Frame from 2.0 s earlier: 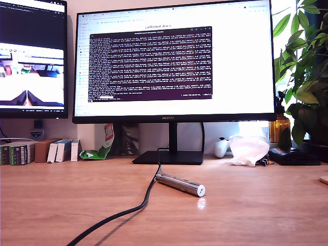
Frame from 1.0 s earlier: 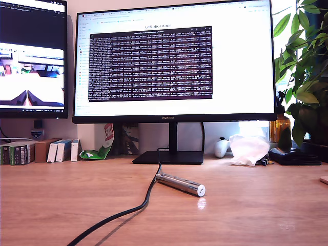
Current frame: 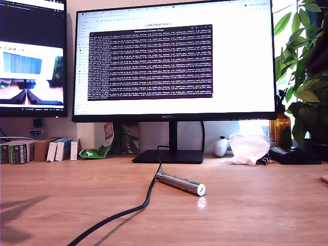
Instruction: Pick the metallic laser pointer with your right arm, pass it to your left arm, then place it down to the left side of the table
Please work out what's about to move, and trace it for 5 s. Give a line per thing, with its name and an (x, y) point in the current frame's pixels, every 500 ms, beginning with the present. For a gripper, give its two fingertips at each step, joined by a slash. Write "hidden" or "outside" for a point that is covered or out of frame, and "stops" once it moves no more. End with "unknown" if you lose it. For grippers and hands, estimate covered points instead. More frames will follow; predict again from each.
metallic laser pointer: (180, 184) (180, 184) (180, 184) (180, 184) (180, 184) (180, 184) (176, 175) (170, 164) (163, 153) (158, 64) (157, 10)
left gripper: outside (37, 70)/(40, 66) (42, 67)/(45, 62) (45, 64)/(49, 59) (45, 64)/(49, 60) (45, 65)/(49, 60) (47, 62)/(51, 57) (49, 58)/(52, 54) (51, 55)/(54, 50) (68, 26)/(68, 22) (86, 6)/(80, 7)
right gripper: outside (228, 132)/(233, 134) (206, 136)/(215, 137) (186, 149)/(201, 150) (176, 159)/(194, 160) (175, 178)/(192, 178) (172, 176)/(188, 174) (169, 167)/(182, 164) (166, 158)/(177, 154) (160, 67)/(171, 65) outside

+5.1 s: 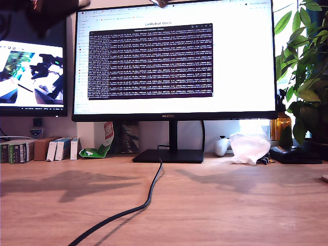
metallic laser pointer: (157, 1) hidden hidden hidden hidden hidden (83, 10) (72, 44) (52, 92) (31, 102) (25, 126)
left gripper: (89, 3)/(82, 5) outside outside outside outside outside (89, 1)/(80, 5) (82, 31)/(75, 36) (70, 77)/(64, 83) (54, 92)/(47, 98) (45, 123)/(47, 123)
right gripper: outside outside outside outside outside outside (172, 10)/(166, 2) (191, 21)/(187, 15) (226, 43)/(224, 41) (273, 40)/(271, 38) outside

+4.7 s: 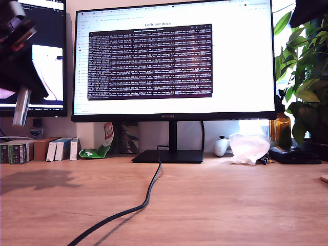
metallic laser pointer: (23, 103) (26, 142) (29, 163) (26, 166) (35, 172) (40, 176) (46, 178) stops
left gripper: (48, 95)/(40, 101) (44, 141)/(52, 137) (46, 167)/(54, 162) (42, 169)/(50, 165) (41, 166)/(52, 165) (41, 162)/(51, 159) (42, 142)/(47, 139) (36, 120)/(39, 118) (25, 109)/(28, 107) outside outside

